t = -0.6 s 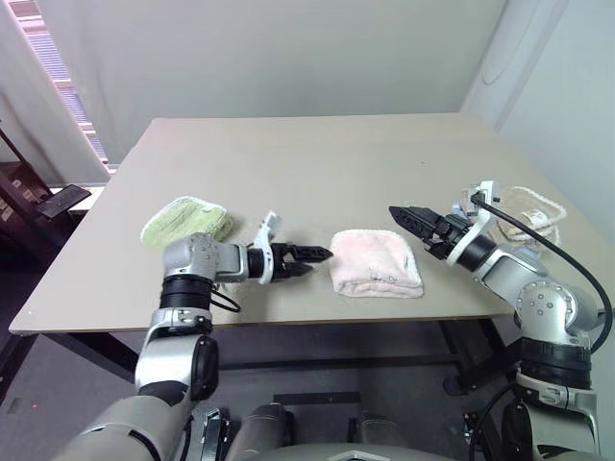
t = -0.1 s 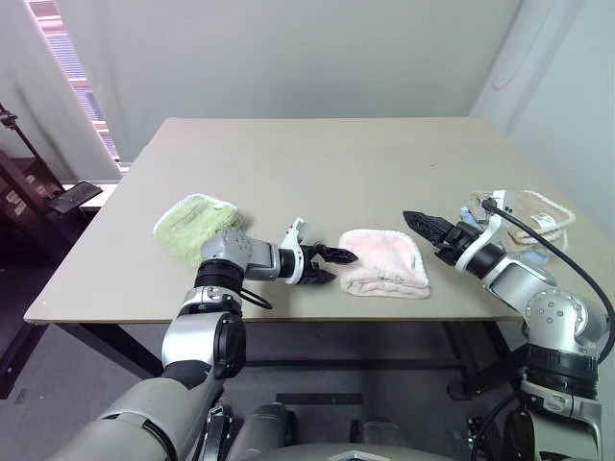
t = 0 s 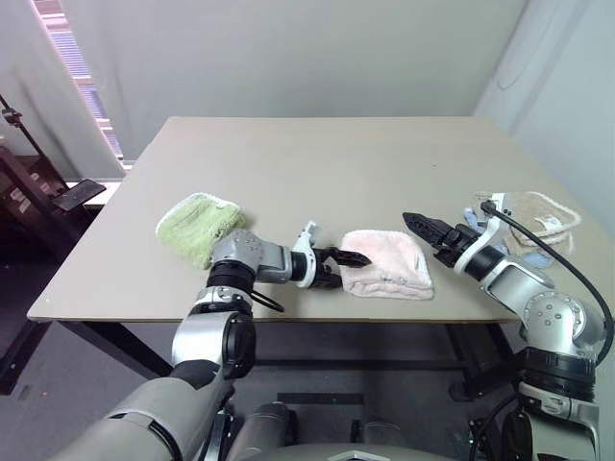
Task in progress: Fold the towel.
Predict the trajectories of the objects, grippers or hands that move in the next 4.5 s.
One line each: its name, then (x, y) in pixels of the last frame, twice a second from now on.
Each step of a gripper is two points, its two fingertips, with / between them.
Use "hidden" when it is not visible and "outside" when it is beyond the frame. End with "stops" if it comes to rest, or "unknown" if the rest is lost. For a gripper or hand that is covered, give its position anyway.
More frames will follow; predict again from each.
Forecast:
pink towel: (386, 264) (394, 260) (398, 255) (362, 226) (260, 158) (222, 183) (185, 208) (169, 221) (168, 222) (173, 220)
left gripper: (371, 262)/(357, 279) (379, 262)/(371, 273) (382, 258)/(379, 262) (346, 220)/(345, 224) (254, 150)/(253, 155) (224, 182)/(225, 188) (194, 214)/(197, 220) (189, 223)/(190, 247) (193, 231)/(207, 252) (209, 234)/(239, 246)
right gripper: (403, 215)/(406, 213) (412, 212)/(415, 211) (419, 210)/(422, 208) (416, 206)/(419, 204) (405, 199)/(409, 197) (385, 204)/(396, 202) (366, 208)/(384, 206) (362, 211)/(381, 207) (367, 211)/(386, 205) (375, 209)/(393, 199)

